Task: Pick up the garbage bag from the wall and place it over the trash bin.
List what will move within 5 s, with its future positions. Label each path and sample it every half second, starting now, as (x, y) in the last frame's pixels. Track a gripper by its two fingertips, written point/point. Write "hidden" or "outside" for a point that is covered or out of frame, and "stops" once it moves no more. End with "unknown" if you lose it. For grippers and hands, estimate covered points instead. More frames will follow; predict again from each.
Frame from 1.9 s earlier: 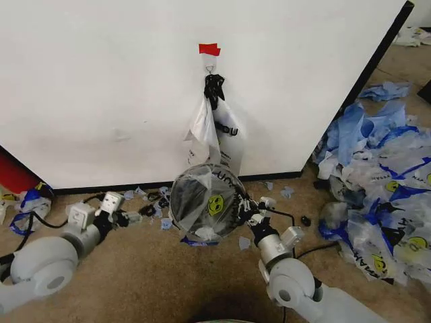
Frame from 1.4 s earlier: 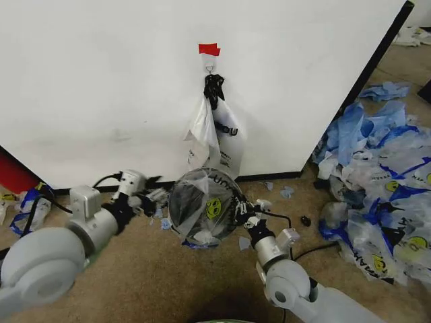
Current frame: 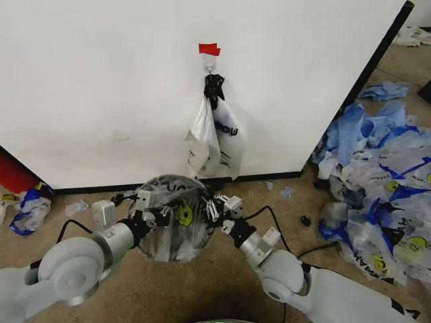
black round trash bin: (178, 215) (181, 214) (185, 213) (186, 212) (181, 209) (176, 209) (171, 210) (171, 212) (174, 215) stops
translucent smiley garbage bag with blue handles: (175, 219) (179, 218) (183, 216) (185, 215) (180, 213) (174, 213) (170, 215) (169, 217) (172, 220) (173, 221) (174, 218)
robot's left gripper: (181, 201)/(181, 201) (175, 206)/(175, 206) (180, 207)/(180, 207) (182, 208)/(182, 208) (186, 206)/(186, 206) (186, 202)/(186, 202) (195, 205)/(195, 205) (202, 202)/(202, 202) (204, 199)/(204, 199) (198, 205)/(198, 205) (184, 211)/(184, 210)
robot's right gripper: (200, 186)/(200, 186) (200, 186)/(199, 186) (203, 186)/(203, 186) (207, 183)/(206, 183) (199, 179)/(199, 180) (186, 181)/(185, 181) (185, 181)/(185, 181) (186, 186)/(185, 186) (188, 190)/(188, 190) (189, 189)/(189, 189) (189, 184)/(189, 185)

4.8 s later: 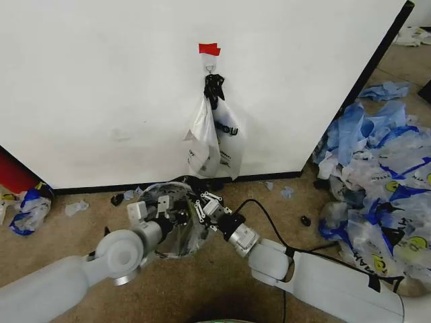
black round trash bin: (174, 217) (178, 215) (192, 216) (190, 224) (189, 231) (191, 231) (190, 232) (188, 230) stops
translucent smiley garbage bag with blue handles: (173, 220) (178, 216) (191, 219) (189, 229) (189, 236) (189, 236) (189, 236) stops
robot's left gripper: (193, 207)/(193, 207) (183, 213)/(183, 213) (184, 208)/(184, 208) (184, 207)/(184, 207) (185, 208)/(185, 208) (185, 209)/(185, 209) (183, 207)/(188, 208) (183, 207)/(189, 208) (183, 204)/(189, 205) (174, 159)/(181, 159) (137, 150)/(157, 149)
robot's right gripper: (188, 187)/(188, 187) (199, 182)/(199, 182) (224, 192)/(224, 192) (218, 204)/(217, 204) (217, 212)/(217, 212) (216, 214)/(216, 214) (222, 217)/(212, 217) (229, 218)/(207, 219) (231, 211)/(209, 214) (263, 143)/(240, 152) (312, 123)/(289, 130)

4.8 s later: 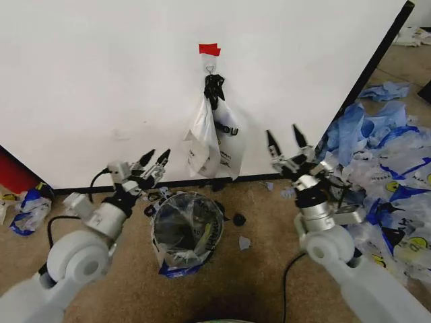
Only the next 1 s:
robot's left gripper: (156, 150)/(171, 150) (105, 148)/(134, 146) (84, 162)/(116, 161)
robot's right gripper: (286, 129)/(265, 137) (358, 130)/(329, 133) (379, 172)/(343, 173)

